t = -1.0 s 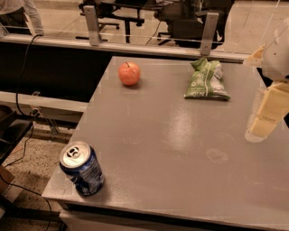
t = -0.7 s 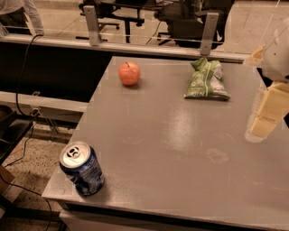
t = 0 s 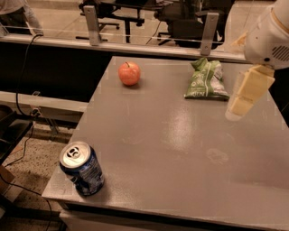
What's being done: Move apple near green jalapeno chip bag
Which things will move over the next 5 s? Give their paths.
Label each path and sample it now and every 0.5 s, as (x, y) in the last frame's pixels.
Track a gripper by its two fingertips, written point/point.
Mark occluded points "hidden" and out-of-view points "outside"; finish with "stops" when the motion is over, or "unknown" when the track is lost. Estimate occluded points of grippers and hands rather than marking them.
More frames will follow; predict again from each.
red apple: (130, 74) (130, 74) (130, 74) (130, 74) (130, 74) (130, 74) (130, 74) (129, 74) (129, 75) (139, 70) (154, 65)
robot gripper: (233, 117)/(231, 108) (196, 97)/(196, 89) (170, 90)/(171, 82) (149, 86)/(151, 79) (136, 87)/(138, 80) (124, 88)/(127, 79) (120, 89)/(124, 75) (120, 87)/(125, 72) (122, 83)/(126, 71) (133, 78)/(136, 66) (148, 74)/(151, 62)

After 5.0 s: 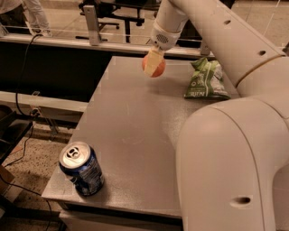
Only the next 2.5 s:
red apple: (154, 65) (169, 68) (179, 73) (179, 75) (180, 77) (180, 79)
robot gripper: (148, 74)/(151, 62) (164, 76)/(166, 64) (173, 81)/(175, 69) (173, 83)/(175, 71) (173, 86)/(175, 73) (173, 88)/(175, 74)

